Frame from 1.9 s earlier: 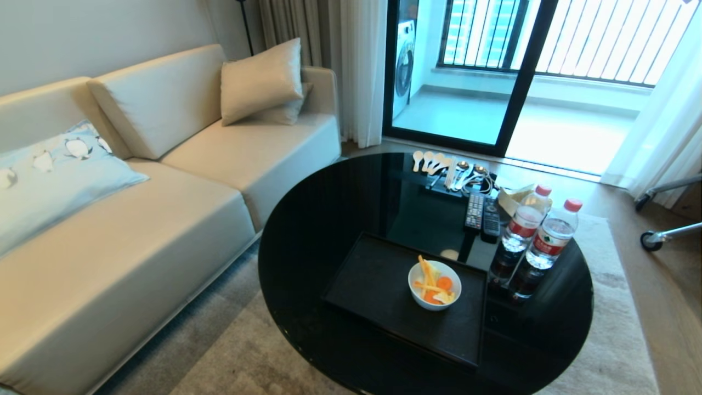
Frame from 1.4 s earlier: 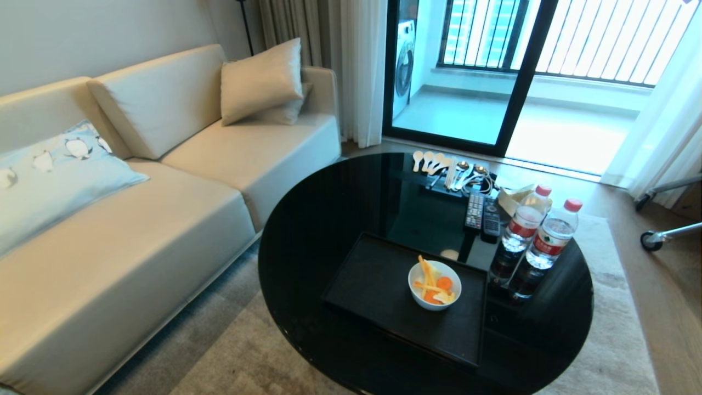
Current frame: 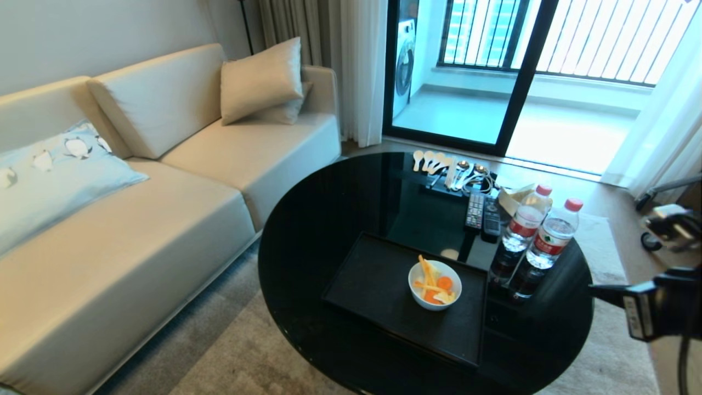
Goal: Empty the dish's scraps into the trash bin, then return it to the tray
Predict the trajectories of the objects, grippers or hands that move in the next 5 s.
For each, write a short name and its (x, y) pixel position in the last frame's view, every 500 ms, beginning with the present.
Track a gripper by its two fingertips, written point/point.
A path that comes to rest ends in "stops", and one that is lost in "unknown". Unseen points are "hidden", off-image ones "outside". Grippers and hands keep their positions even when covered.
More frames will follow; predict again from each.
robot's right gripper: (585, 289)/(587, 288) (488, 270)/(489, 270) (465, 292)/(489, 295) (427, 276)/(464, 280) (425, 279)/(466, 286) (436, 278)/(479, 287) (446, 281)/(490, 291) (451, 287)/(496, 298) (449, 291)/(494, 301) (442, 289)/(486, 300) (439, 290)/(481, 300)

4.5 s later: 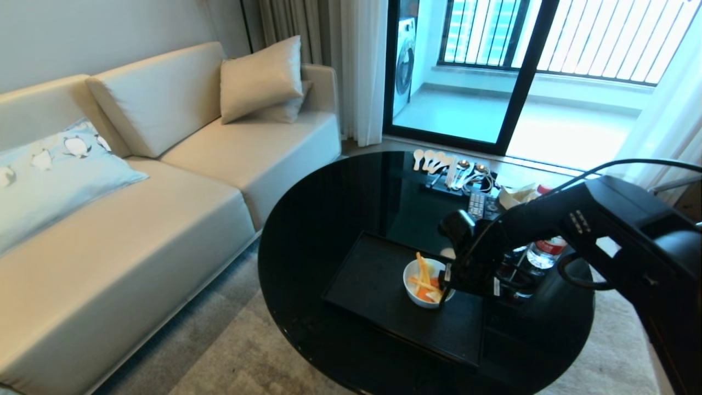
white bowl: (429, 283) (428, 283) (435, 285) (438, 285) (442, 285) (458, 285) (507, 289) (561, 310) (599, 340) (628, 371) (631, 374)
yellow and orange food scraps: (429, 283) (428, 283) (435, 285) (438, 285) (442, 285) (458, 284) (505, 288) (558, 308) (594, 337) (621, 368) (624, 371)
robot's right gripper: (441, 289)/(485, 299) (440, 291)/(480, 300) (458, 295)/(462, 296) (459, 296)/(461, 296) (463, 291)/(464, 292) (479, 295)/(481, 296) (532, 305)/(533, 306) (595, 327)/(597, 329) (641, 378)/(643, 379) outside outside

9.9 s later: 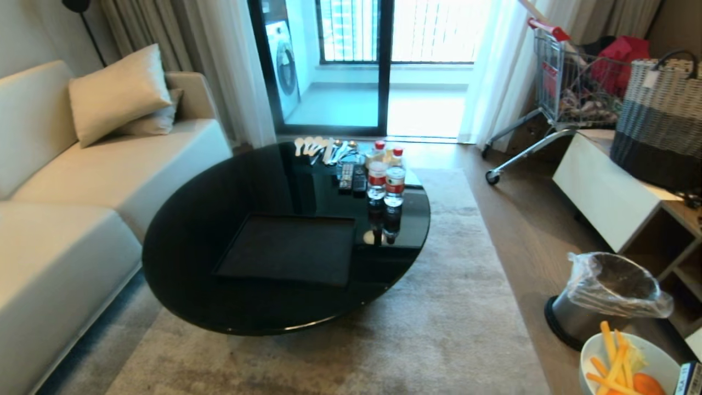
white bowl: (634, 380) (638, 384) (641, 388) (642, 387) (641, 382) (641, 379) (642, 381) (644, 383) (646, 384) stops
yellow and orange food scraps: (626, 376) (630, 380) (634, 385) (634, 383) (633, 378) (633, 374) (635, 376) (636, 379) (637, 380) stops

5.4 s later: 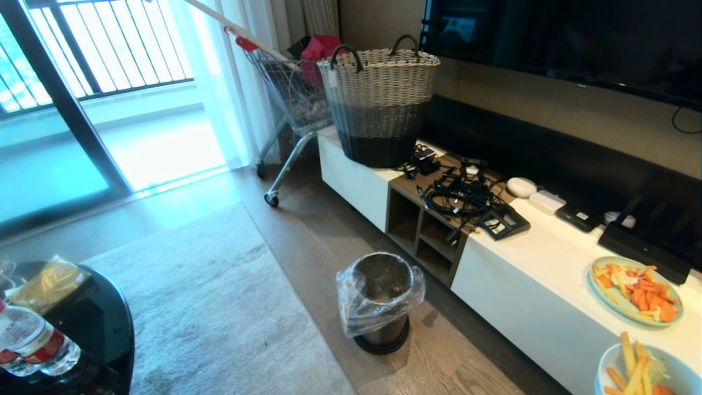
white bowl: (652, 391) (648, 386) (644, 382) (634, 366) (609, 337) (580, 315) (562, 298) (544, 278) (530, 264) (504, 237) (477, 214)
yellow and orange food scraps: (643, 386) (639, 382) (636, 377) (626, 362) (602, 334) (574, 312) (557, 297) (539, 278) (525, 264) (500, 237) (474, 215)
robot's right gripper: outside outside outside outside (636, 360)/(639, 361) (606, 335)/(608, 337) (590, 320)/(592, 322) (564, 292)/(566, 293) (557, 286)/(558, 287) (532, 257)/(534, 258) (495, 218)/(496, 219)

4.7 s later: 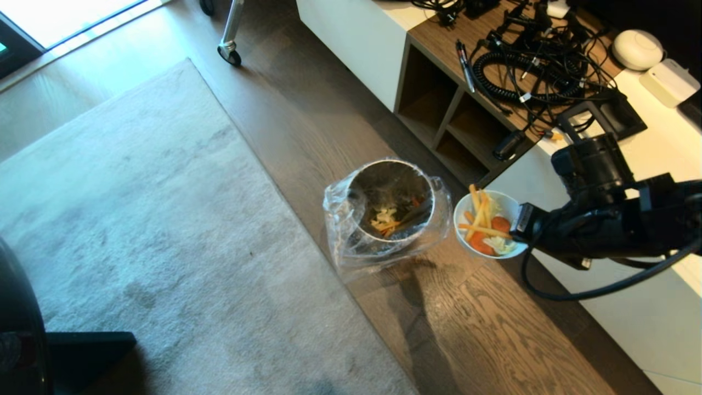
white bowl: (491, 225) (465, 205) (438, 185) (420, 165) (405, 154) (398, 152) (394, 152) (390, 151) (396, 140) (395, 131) (388, 123)
yellow and orange food scraps: (488, 225) (461, 206) (434, 187) (417, 164) (399, 153) (394, 159) (391, 167) (389, 176) (394, 176) (395, 185) (390, 207)
robot's right gripper: (515, 240)/(516, 240) (482, 207)/(483, 207) (461, 189)/(462, 189) (444, 161)/(446, 161) (428, 142)/(429, 142) (428, 142)/(429, 141) (419, 134)/(421, 133) (411, 131)/(412, 130) (421, 119)/(422, 118) (414, 107)/(416, 105) (405, 101)/(407, 99)

